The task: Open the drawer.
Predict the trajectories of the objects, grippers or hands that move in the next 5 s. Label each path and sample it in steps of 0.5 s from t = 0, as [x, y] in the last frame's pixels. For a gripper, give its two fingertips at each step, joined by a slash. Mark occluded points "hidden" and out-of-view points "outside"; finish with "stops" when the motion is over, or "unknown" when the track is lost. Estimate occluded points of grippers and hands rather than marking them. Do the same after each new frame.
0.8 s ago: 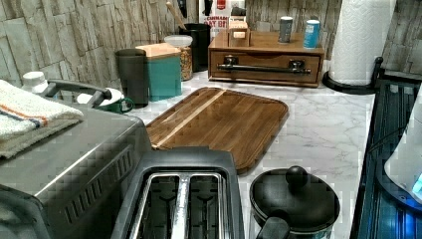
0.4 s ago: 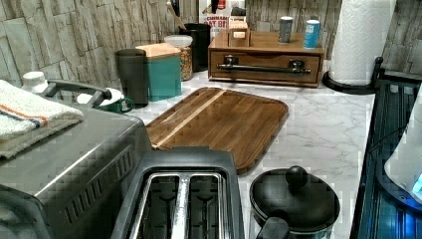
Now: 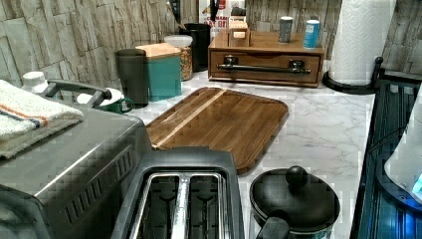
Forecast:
black robot gripper: [182, 28]/[185, 18] [206, 46]/[209, 34] [220, 46]/[224, 35] [232, 48]/[236, 38] [245, 61]/[249, 50] [257, 65]/[261, 54] [255, 74]/[259, 62] [254, 83]/[257, 70] [257, 87]/[259, 75] [258, 91]/[260, 80] [253, 100]/[256, 88]

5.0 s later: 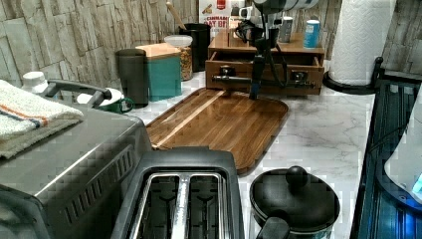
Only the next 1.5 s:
wooden drawer with black bar handle: [264, 69] [264, 76] [264, 79] [264, 79]
black robot gripper: [253, 100]/[256, 88] [252, 109]/[254, 96] [251, 114]/[253, 101] [251, 114]/[253, 101]

